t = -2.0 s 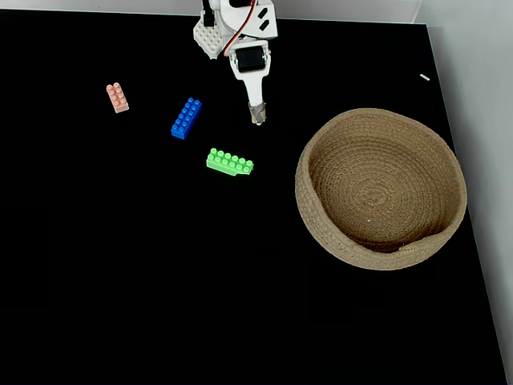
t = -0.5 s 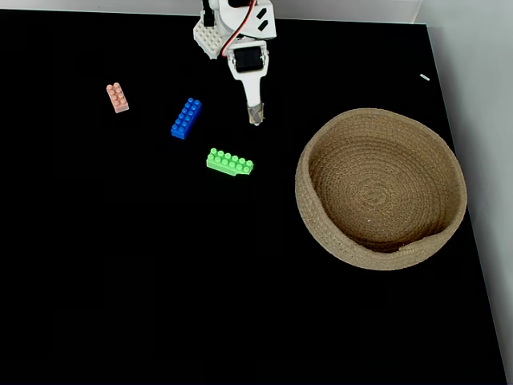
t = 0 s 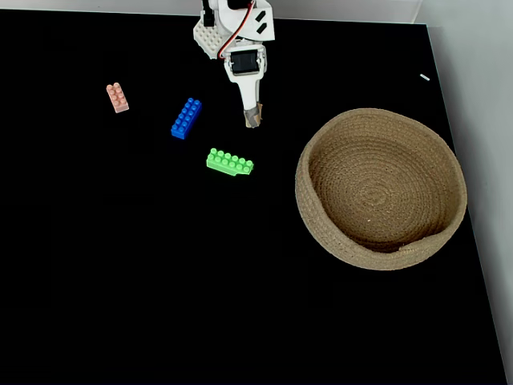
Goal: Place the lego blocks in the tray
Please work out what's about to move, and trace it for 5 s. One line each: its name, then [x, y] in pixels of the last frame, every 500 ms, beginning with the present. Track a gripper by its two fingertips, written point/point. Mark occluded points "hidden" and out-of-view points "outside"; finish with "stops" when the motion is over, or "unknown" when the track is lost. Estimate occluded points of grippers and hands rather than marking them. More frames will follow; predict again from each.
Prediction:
green lego block: [230, 162] [230, 162] [230, 162] [230, 162] [233, 160] [298, 147] [369, 157] [410, 195] [418, 215] stops
white robot gripper: [252, 127]/[256, 122] [220, 144]/[238, 127] [202, 170]/[228, 143] [206, 181]/[229, 150] [222, 170]/[234, 150] [289, 156]/[295, 139] [364, 157]/[364, 143] [359, 169]/[358, 153] [285, 164]/[275, 140] [231, 148]/[204, 119] [218, 133]/[177, 111]

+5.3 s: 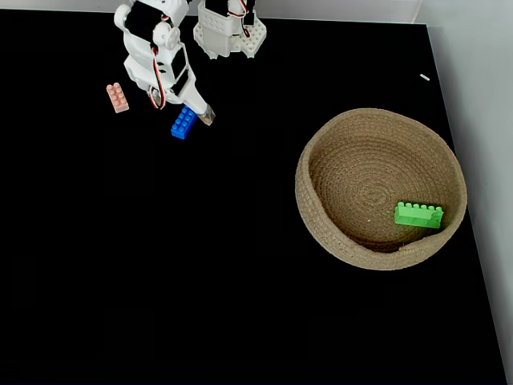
blue lego block: [186, 118] [186, 118] [181, 117] [203, 124] [282, 131] [351, 153] [368, 208] stops
white robot gripper: [210, 124]/[160, 106] [216, 126]/[173, 108] [200, 124]/[172, 109] [215, 131]/[199, 117] [293, 141]/[284, 124] [341, 146]/[337, 131] [282, 165]/[291, 150] [137, 146]/[187, 131] [102, 104]/[162, 97] [105, 100]/[164, 90] [97, 97]/[156, 88]

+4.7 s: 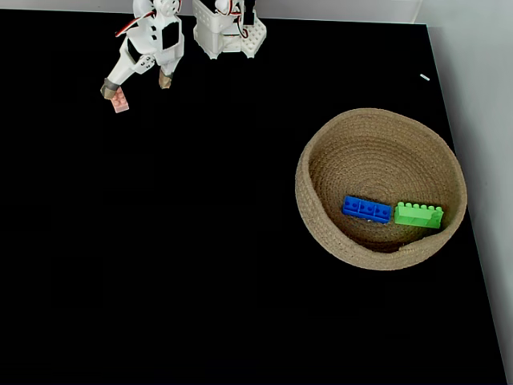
pink lego block: [117, 97] [117, 97] [117, 97] [118, 97] [127, 96] [158, 105] [255, 115] [352, 124] [381, 146] [365, 175] [359, 187]
white robot gripper: [107, 98]/[164, 87] [91, 96]/[150, 89] [92, 101]/[143, 90] [90, 102]/[133, 90] [116, 101]/[134, 90] [147, 111]/[162, 98] [247, 122]/[253, 109] [348, 134]/[344, 120] [371, 143]/[369, 129] [344, 151]/[350, 137] [297, 145]/[303, 135]

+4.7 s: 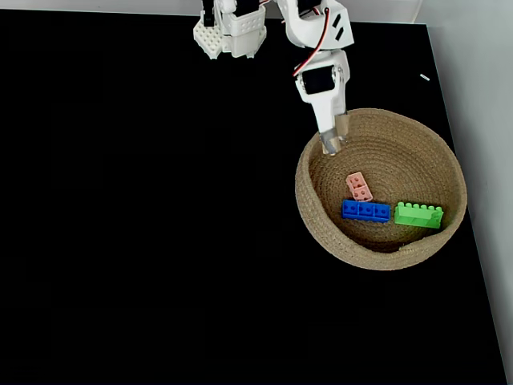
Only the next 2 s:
white robot gripper: [333, 154]/[342, 140] [273, 139]/[277, 131] [225, 127]/[225, 123] stops

